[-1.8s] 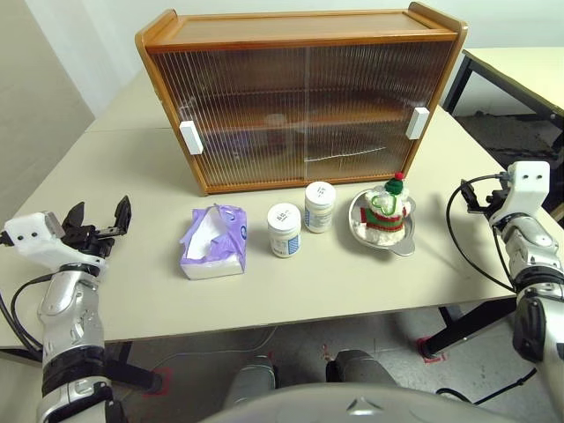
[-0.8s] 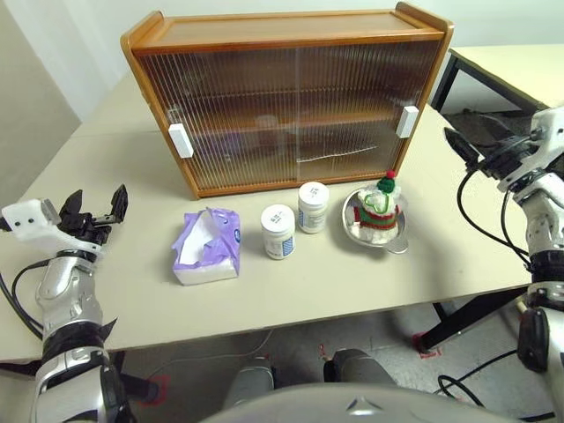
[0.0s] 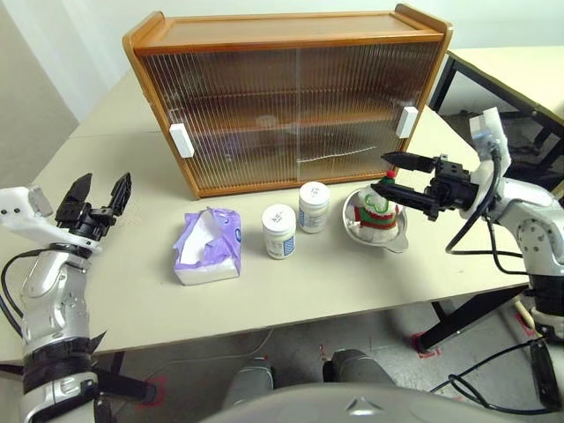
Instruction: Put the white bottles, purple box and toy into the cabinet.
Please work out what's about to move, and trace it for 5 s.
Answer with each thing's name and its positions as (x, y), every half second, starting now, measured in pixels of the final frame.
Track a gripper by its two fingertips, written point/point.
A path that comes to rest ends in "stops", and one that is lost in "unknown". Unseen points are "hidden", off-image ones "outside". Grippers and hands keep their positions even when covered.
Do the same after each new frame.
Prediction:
ribbed glass sliding door: (231, 116) (235, 115) (243, 115) (251, 115) (265, 114) (294, 112) (332, 110) (338, 108) (341, 108) (346, 108) (347, 108)
left gripper: (91, 173)/(129, 173) (150, 162)/(154, 162) (166, 150)/(170, 151) (182, 138)/(187, 139) (202, 128)/(206, 130) (230, 127)/(235, 130) (266, 129)/(271, 131) (273, 127)/(278, 130) (238, 122)/(247, 127) (194, 150)/(215, 163) (163, 197)/(190, 216)
right gripper: (371, 185)/(381, 156) (367, 180)/(376, 151) (368, 175)/(379, 146) (369, 170)/(382, 141) (370, 165)/(384, 138) (371, 164)/(386, 136) (376, 162)/(392, 135) (376, 162)/(393, 135) (373, 162)/(388, 135) (366, 161)/(381, 134) (361, 160)/(374, 134)

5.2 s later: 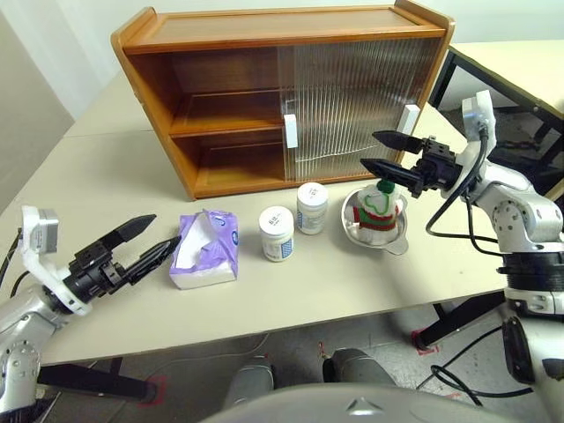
purple tissue pack: (204, 249) (205, 248) (207, 249) (207, 250) (206, 249) (211, 241) (218, 208) (204, 171) (191, 134) (209, 115) (219, 108)
left gripper: (156, 215)/(182, 236) (178, 230)/(204, 255) (187, 240)/(212, 265) (185, 244)/(210, 268) (184, 244)/(206, 267) (194, 236)/(202, 238) (202, 192)/(210, 193) (184, 153)/(191, 153) (166, 114)/(173, 114) (188, 100)/(195, 99) (192, 89)/(204, 92)
right gripper: (360, 160)/(372, 134) (360, 158)/(372, 131) (361, 158)/(373, 130) (361, 157)/(373, 130) (361, 157)/(374, 130) (360, 155)/(373, 127) (359, 152)/(372, 124) stops

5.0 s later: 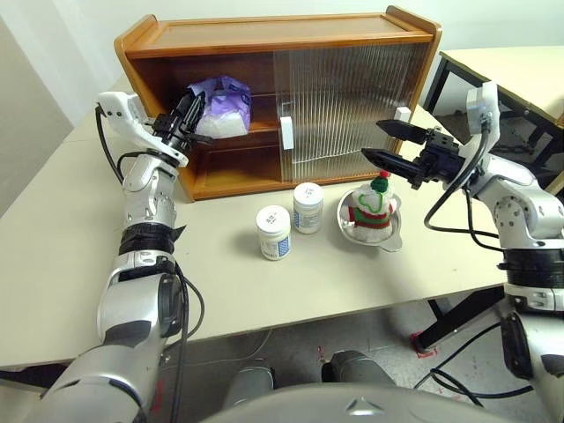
purple tissue pack: (219, 108) (216, 106) (219, 103) (221, 100) (222, 96) (223, 96) (221, 96) (218, 95) stops
left gripper: (192, 89)/(204, 92) (183, 83)/(219, 94) (192, 90)/(218, 98) (210, 102)/(223, 105) (222, 104)/(227, 104) (225, 102)/(238, 104) (205, 149)/(231, 166) (219, 207)/(236, 235) (246, 221)/(261, 252) (256, 226)/(271, 256) (261, 225)/(276, 255)
right gripper: (361, 150)/(375, 123) (360, 150)/(375, 123) (361, 150)/(375, 123) (361, 150)/(375, 123) (361, 150)/(376, 122) (361, 150)/(376, 122) (361, 151)/(375, 123) (360, 155)/(373, 128) (360, 161)/(373, 134) stops

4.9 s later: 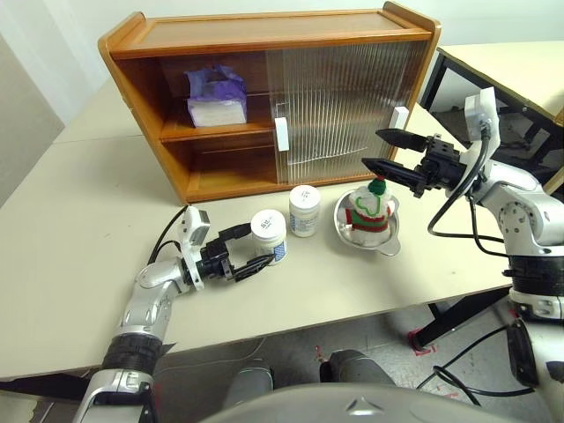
white bottle: (269, 237) (269, 236) (250, 204) (233, 181) (231, 168) (231, 160) (235, 159) (238, 158) (240, 158) (242, 158) (247, 157)
left gripper: (260, 225)/(275, 256) (263, 228)/(278, 253) (243, 199)/(262, 216) (225, 180)/(247, 190) (222, 169)/(245, 174) (221, 162)/(246, 164) (221, 159)/(250, 162) (217, 158)/(248, 160) (216, 159)/(234, 160) (215, 160)/(220, 160) (222, 158)/(227, 158)

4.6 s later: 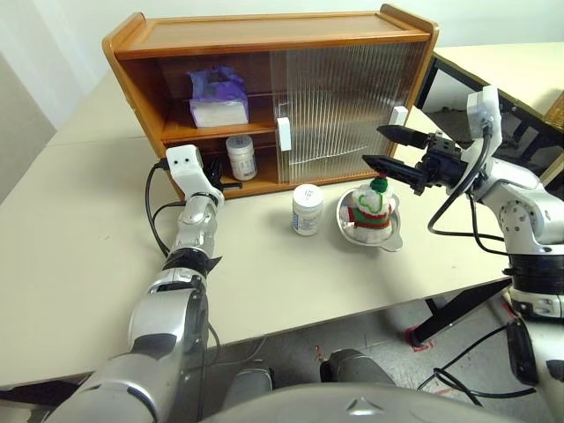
ribbed glass sliding door: (337, 113) (330, 112) (322, 112) (321, 112) (334, 111) (337, 109) (332, 109) stops
purple tissue pack: (218, 97) (210, 99) (202, 100) (201, 101) (214, 97) (215, 94) (211, 95) stops
white bottle: (241, 158) (248, 157) (254, 155) (256, 155) (266, 153) stops
white bottle: (308, 210) (303, 210) (298, 211) (297, 210) (305, 210) (305, 210) (303, 209) (301, 208) (298, 205) (250, 175) (230, 160)
left gripper: (214, 159)/(219, 159) (224, 157)/(229, 157) (234, 156)/(239, 156) (218, 161)/(240, 162) (228, 182)/(257, 196) (269, 207)/(287, 235) (288, 204)/(305, 232) (291, 204)/(308, 228) (291, 204)/(307, 222) (241, 177)/(264, 187) (220, 165)/(246, 167)

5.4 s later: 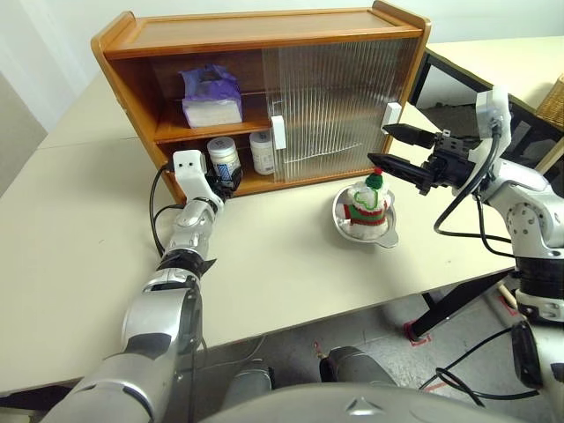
ribbed glass sliding door: (330, 109) (327, 109) (323, 110) (334, 110) (337, 111) (332, 111) (296, 114) (252, 118) (219, 121) (231, 117) (224, 118)
purple tissue pack: (211, 96) (208, 97) (205, 98) (216, 96) (220, 96) (217, 97) (215, 98) (218, 97) (220, 97) (231, 99) (225, 100)
white bottle: (264, 152) (261, 152) (258, 153) (267, 153) (269, 152) hidden hidden hidden (270, 153) (280, 152) (274, 153)
white bottle: (225, 160) (219, 159) (218, 160) (226, 158) (230, 158) (228, 159) (226, 160) (228, 160) (229, 160) (240, 158) (234, 160)
left gripper: (216, 165)/(241, 167) (210, 162)/(234, 165) (199, 162)/(233, 162) (242, 163)/(264, 169) (298, 139)/(306, 140) (290, 129)/(294, 129) (253, 131)/(258, 131) (211, 138)/(216, 138) (180, 143)/(185, 143) (247, 130)/(267, 132) (234, 136)/(261, 157)
right gripper: (367, 155)/(382, 127) (367, 154)/(382, 126) (366, 154)/(381, 126) (361, 156)/(376, 128) (360, 157)/(375, 129) (361, 156)/(376, 128) (361, 155)/(375, 127) (360, 153)/(374, 125) (360, 152)/(373, 123) (360, 152)/(373, 124) (389, 141)/(398, 131)

